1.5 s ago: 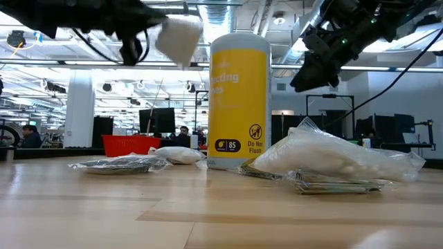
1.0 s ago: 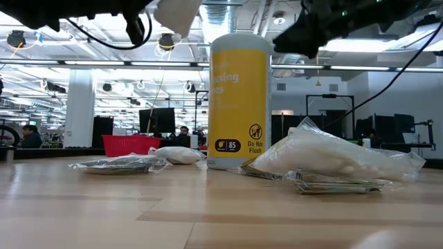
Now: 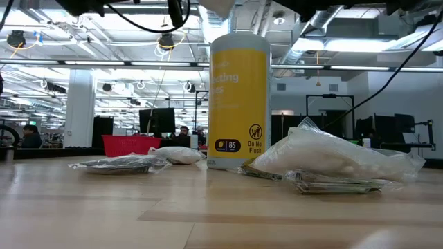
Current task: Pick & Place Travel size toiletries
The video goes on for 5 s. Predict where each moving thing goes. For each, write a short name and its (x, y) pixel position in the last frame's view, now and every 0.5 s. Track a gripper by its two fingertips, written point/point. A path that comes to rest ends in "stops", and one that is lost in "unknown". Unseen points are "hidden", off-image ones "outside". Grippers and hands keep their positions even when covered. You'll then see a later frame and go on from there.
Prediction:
white plastic toiletry packet: (218, 1) (226, 1) (235, 1) (243, 1) (244, 1) (267, 1) (334, 1) hidden hidden hidden hidden

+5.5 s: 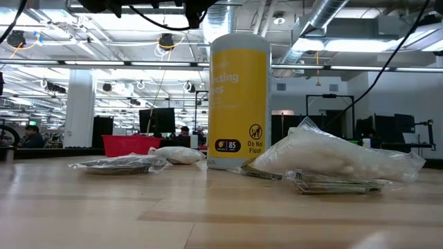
robot's left gripper: outside outside outside (195, 45)/(195, 33) (177, 86)/(177, 80) (165, 126)/(165, 126) (161, 143)/(161, 146) (158, 155)/(159, 159) (160, 154)/(160, 154) (166, 141)/(167, 143) (165, 143)/(164, 150)
robot's right gripper: outside outside outside outside outside/(416, 17) (368, 14)/(356, 30) (348, 47)/(339, 60) (344, 52)/(336, 64) (337, 63)/(328, 73) (326, 79)/(320, 88) (326, 80)/(320, 89)

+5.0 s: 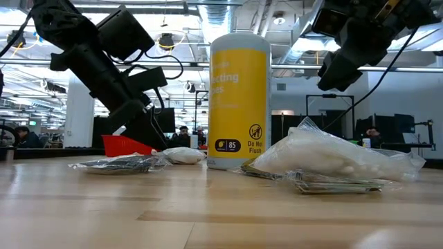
white plastic toiletry packet: (179, 156) (181, 156) (179, 147) (177, 138) (178, 112) (181, 61) (181, 18) hidden hidden hidden hidden
robot's left gripper: (165, 143)/(164, 150) (162, 154)/(161, 162) (160, 157)/(160, 157) (166, 142)/(166, 142) (168, 89)/(168, 89) (169, 44)/(169, 44) outside outside outside outside outside
robot's right gripper: (326, 80)/(320, 89) (326, 80)/(320, 89) (326, 80)/(320, 89) (325, 78)/(319, 87) (318, 69)/(312, 79) (294, 30)/(288, 41) outside outside outside outside outside

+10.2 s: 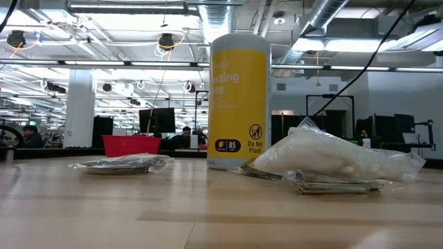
round black compact in clear wrapper: hidden hidden hidden hidden hidden hidden hidden hidden (316, 129) (313, 92) (312, 50)
robot's right gripper: outside outside outside (395, 108)/(386, 112) (340, 136)/(336, 135) (329, 155)/(326, 152) (325, 167)/(324, 166) (320, 144)/(320, 144) (322, 116)/(322, 116) (324, 70)/(324, 70) (329, 29)/(329, 29)

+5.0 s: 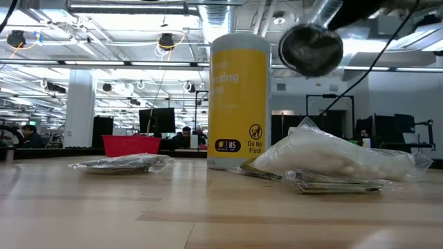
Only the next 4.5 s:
round black compact in clear wrapper: (312, 50) (293, 0) hidden hidden hidden hidden hidden (220, 1) (206, 22) (187, 51)
robot's left gripper: outside outside outside outside outside outside outside outside (200, 18)/(200, 17) (185, 45)/(186, 45)
robot's right gripper: (329, 29)/(329, 29) outside outside outside outside outside outside outside outside (275, 8)/(276, 14)

